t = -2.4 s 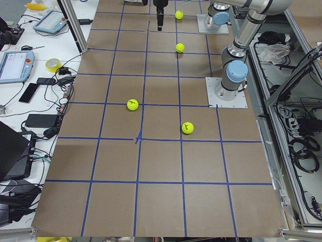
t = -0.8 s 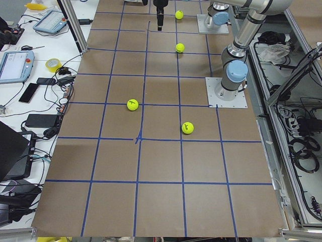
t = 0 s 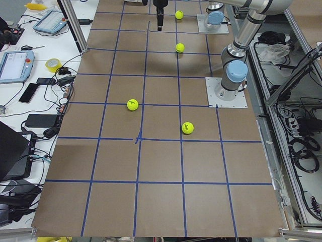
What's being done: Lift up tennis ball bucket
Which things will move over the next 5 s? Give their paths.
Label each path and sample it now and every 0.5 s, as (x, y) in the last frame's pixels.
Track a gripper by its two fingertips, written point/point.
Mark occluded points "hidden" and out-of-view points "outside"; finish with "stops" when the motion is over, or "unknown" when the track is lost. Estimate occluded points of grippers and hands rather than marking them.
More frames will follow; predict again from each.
robot's right gripper: outside outside outside outside outside (129, 2)/outside (128, 3)/outside (128, 4)/outside (127, 3)/outside (128, 2)/outside (125, 6)/(123, 2)

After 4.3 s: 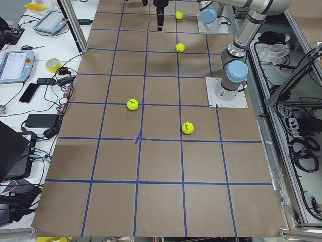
clear tennis ball can with white label: hidden hidden (130, 4) (130, 11) (133, 25) (138, 42) (141, 48) (143, 53) (143, 56) stops
robot's right gripper: (127, 1)/outside (127, 4)/outside (124, 14)/(120, 9) (128, 23)/(122, 19) (131, 36)/(122, 33) (143, 52)/(134, 51) (146, 59)/(137, 58) (149, 64)/(139, 63) (148, 60)/(136, 58) (138, 48)/(127, 44) (136, 24)/(127, 20)

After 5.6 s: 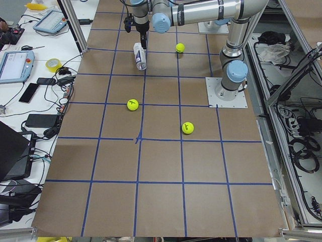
clear tennis ball can with white label: (140, 56) hidden hidden hidden hidden hidden (130, 39) (128, 47) (127, 52) (127, 56) (126, 56)
robot's left gripper: (145, 49)/(145, 38) (137, 60)/(136, 48) (139, 65)/(137, 53) (142, 67)/(140, 58) (139, 57)/(138, 57) (135, 47)/(135, 47) (129, 34)/(129, 34) (128, 37)/(128, 37) (128, 41)/(128, 41) (127, 43)/(128, 40) (124, 38)/(126, 30)
robot's right gripper: (149, 0)/outside outside outside outside outside outside outside stops

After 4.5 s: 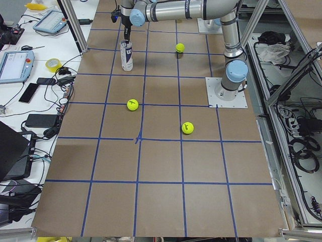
robot's left gripper: (127, 43)/(128, 41) (124, 39)/(126, 32) (130, 26)/(133, 17) (147, 28)/(149, 20) (147, 33)/(148, 23) (148, 34)/(149, 24) (149, 33)/(150, 24) (151, 33)/(152, 24) (150, 35)/(150, 25) (145, 41)/(146, 31) (146, 38)/(146, 28)

